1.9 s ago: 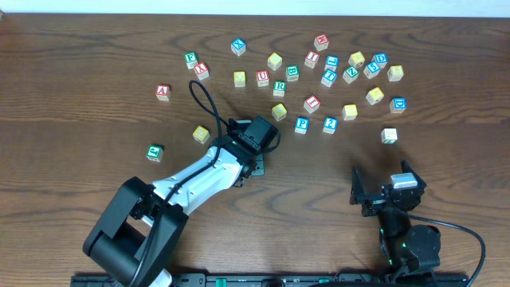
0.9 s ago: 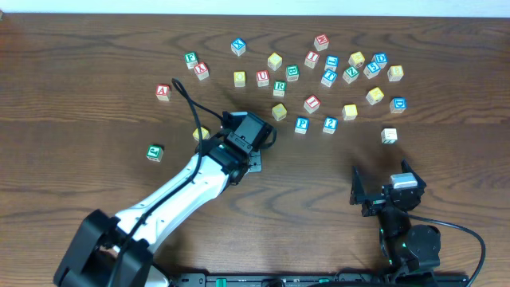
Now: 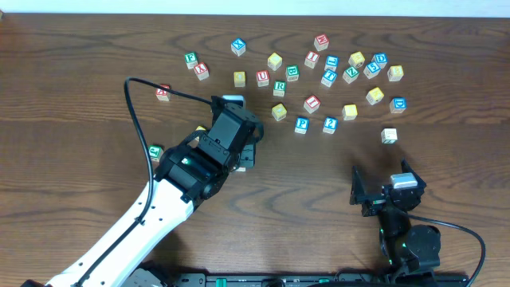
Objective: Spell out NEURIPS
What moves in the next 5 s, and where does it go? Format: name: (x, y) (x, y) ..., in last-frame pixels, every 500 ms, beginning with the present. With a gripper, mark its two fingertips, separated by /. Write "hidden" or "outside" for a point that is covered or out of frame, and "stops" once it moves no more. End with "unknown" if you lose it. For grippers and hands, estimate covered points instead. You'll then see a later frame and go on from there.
robot's left gripper: (228, 135)/(247, 137) (199, 112)/(218, 111) (167, 101)/(185, 100) (159, 101)/(199, 101) (149, 100)/(191, 102) (143, 100)/(184, 105) (149, 105)/(187, 108) stops
robot's right gripper: (356, 167)/(399, 161) (356, 167)/(399, 161) (356, 167)/(399, 161) (356, 167)/(399, 161) (356, 167)/(399, 160) (348, 167)/(389, 157) (340, 88)/(387, 74) (293, 67)/(332, 54) (267, 54)/(310, 49) (272, 47)/(314, 56) (261, 65)/(300, 72)

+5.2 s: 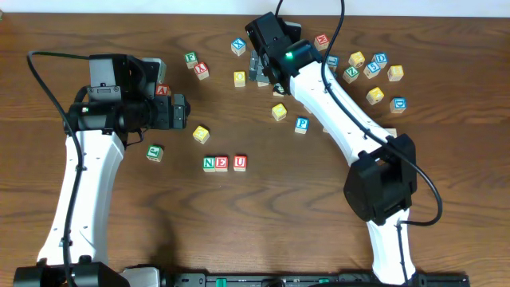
robot's right gripper: (263, 67)/(299, 72) (264, 79)/(298, 83) (272, 79)/(302, 85) (271, 79)/(299, 85) (263, 89)/(290, 94) (262, 85)/(289, 90) (269, 82)/(294, 87) (270, 82)/(295, 87) (273, 83)/(294, 87) (277, 85)/(292, 88) (280, 89)/(290, 91)

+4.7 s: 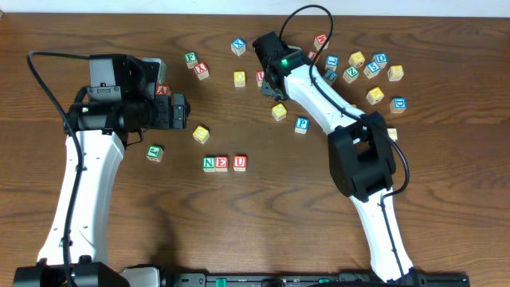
robot's right gripper: (278, 88)/(292, 90) (281, 91)/(290, 92) (281, 91)/(289, 92) (277, 90)/(292, 93) (276, 85)/(289, 87) (279, 86)/(288, 88) (281, 87)/(287, 89) (282, 89)/(288, 90) (284, 87)/(291, 88) (297, 75)/(304, 76) (289, 86)/(298, 86)

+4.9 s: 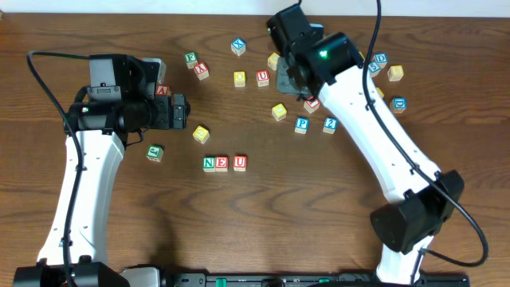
robot's right gripper: (294, 81)/(303, 82) (291, 114)/(300, 114) (289, 147)/(296, 147) (277, 157)/(284, 157) (277, 165)/(284, 165) (275, 163)/(282, 163) (268, 163)/(275, 162) (262, 164)/(269, 164) stops

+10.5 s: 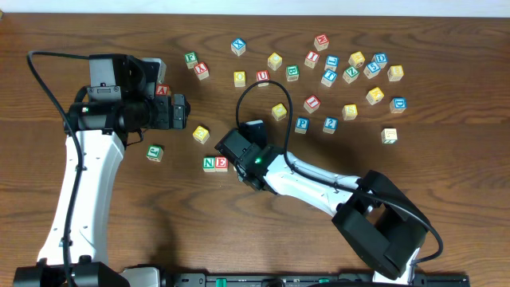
robot's right gripper: (252, 161)/(264, 159) (250, 161)/(266, 159) (251, 161)/(265, 159) (256, 160)/(271, 158) (257, 160)/(273, 158) (255, 159)/(271, 156) (254, 158)/(269, 156) (255, 157)/(271, 155) (256, 140)/(275, 139) (267, 103)/(288, 106) (296, 87)/(318, 95)

